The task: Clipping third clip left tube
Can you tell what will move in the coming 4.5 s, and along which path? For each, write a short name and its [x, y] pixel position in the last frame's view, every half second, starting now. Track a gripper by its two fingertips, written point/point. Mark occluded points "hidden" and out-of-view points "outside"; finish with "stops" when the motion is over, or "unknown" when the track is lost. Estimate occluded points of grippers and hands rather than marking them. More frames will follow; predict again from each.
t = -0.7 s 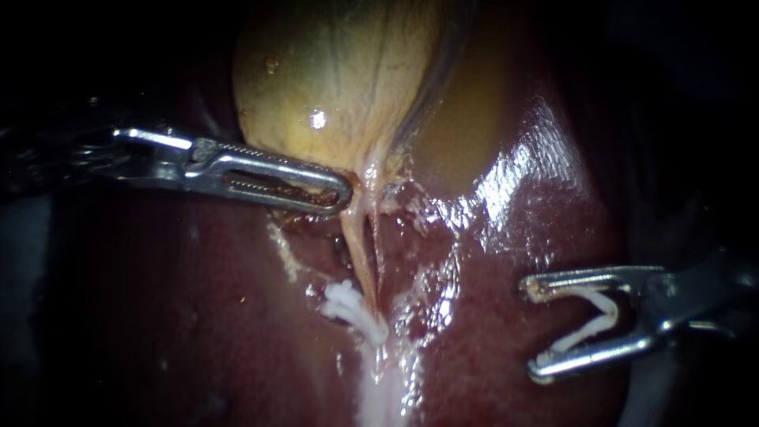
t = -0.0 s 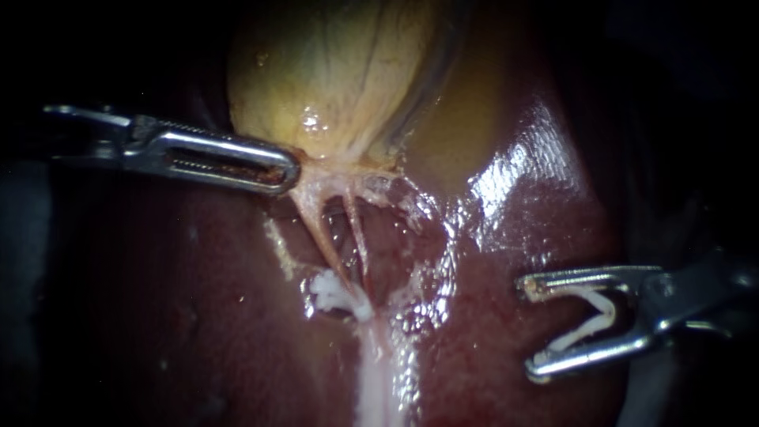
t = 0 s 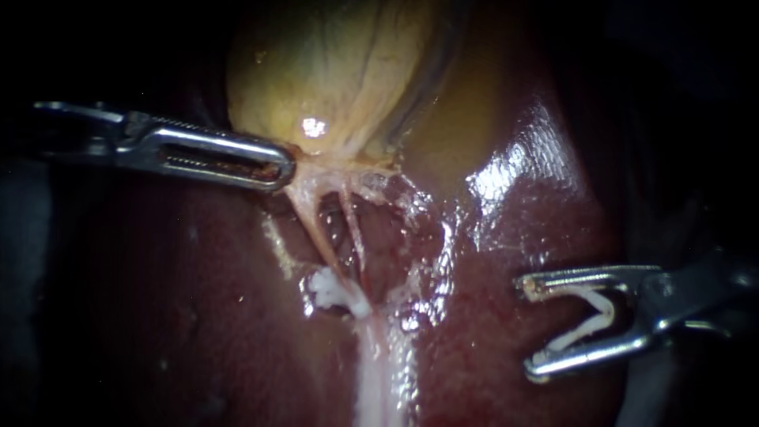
white surgical clip: [580, 318] [512, 295] [444, 273] [378, 269] [356, 249] [340, 242] [321, 241] [317, 236] [306, 236] [299, 232]
right gripper: [518, 285]/[527, 371] [455, 263]/[455, 345] [391, 242]/[383, 319] [333, 238]/[321, 313] [317, 221]/[302, 291] [310, 212]/[289, 279] [288, 215]/[269, 278] [281, 212]/[266, 267] [268, 215]/[255, 266] [259, 219]/[251, 250]

